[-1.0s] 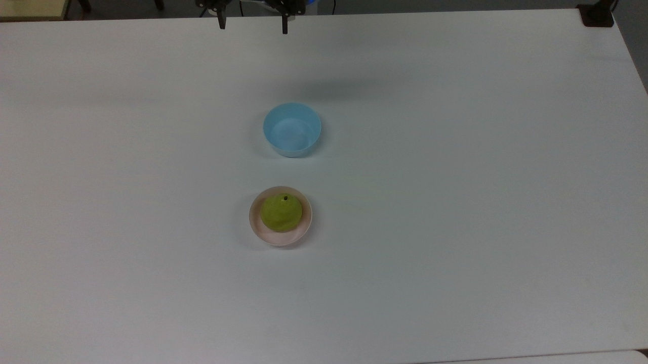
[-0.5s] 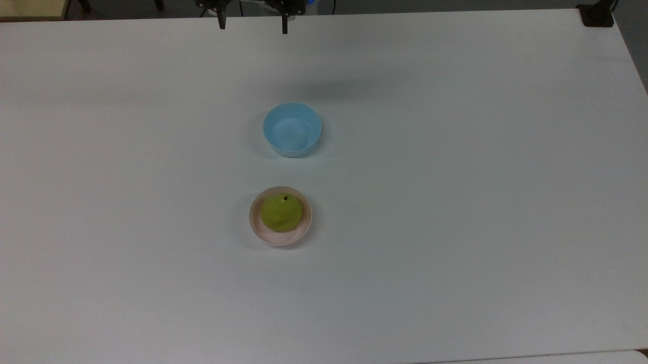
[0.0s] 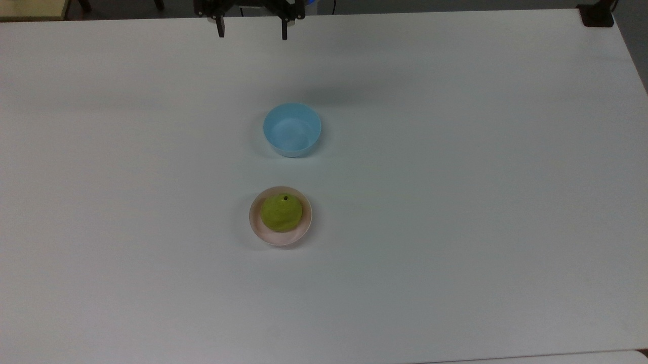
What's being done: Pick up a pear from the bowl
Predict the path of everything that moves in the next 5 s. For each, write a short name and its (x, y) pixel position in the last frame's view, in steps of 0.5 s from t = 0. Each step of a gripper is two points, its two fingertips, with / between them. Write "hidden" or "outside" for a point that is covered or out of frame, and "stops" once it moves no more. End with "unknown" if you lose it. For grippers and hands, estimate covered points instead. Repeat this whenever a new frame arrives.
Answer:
green pear: (281, 212) (281, 212) (281, 212) (281, 212) (279, 212) (278, 212) (277, 214) (276, 214) (268, 212) (231, 206) (176, 204)
gripper: (225, 36)/(281, 38) (228, 99)/(283, 100) (238, 168)/(288, 168) (248, 196)/(296, 195) (258, 207)/(298, 206) (261, 209)/(295, 208) (262, 210)/(293, 208) (261, 210)/(292, 209) (259, 207)/(291, 206) (231, 200)/(265, 201) (156, 196)/(189, 200)

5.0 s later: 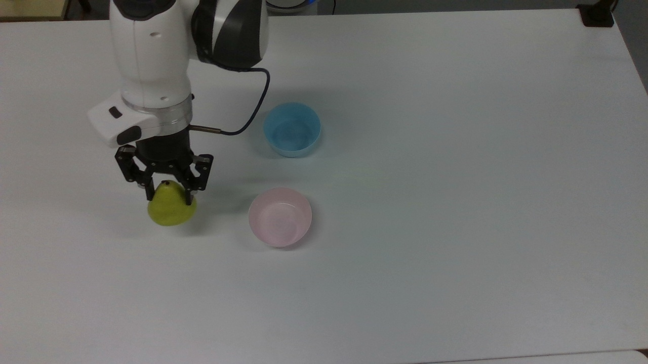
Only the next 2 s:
green pear: (171, 204) (165, 223) (167, 230) stops
gripper: (154, 197)/(187, 201) (148, 215)/(180, 219) (143, 215)/(185, 220) (168, 182)/(222, 187) (213, 88)/(271, 92)

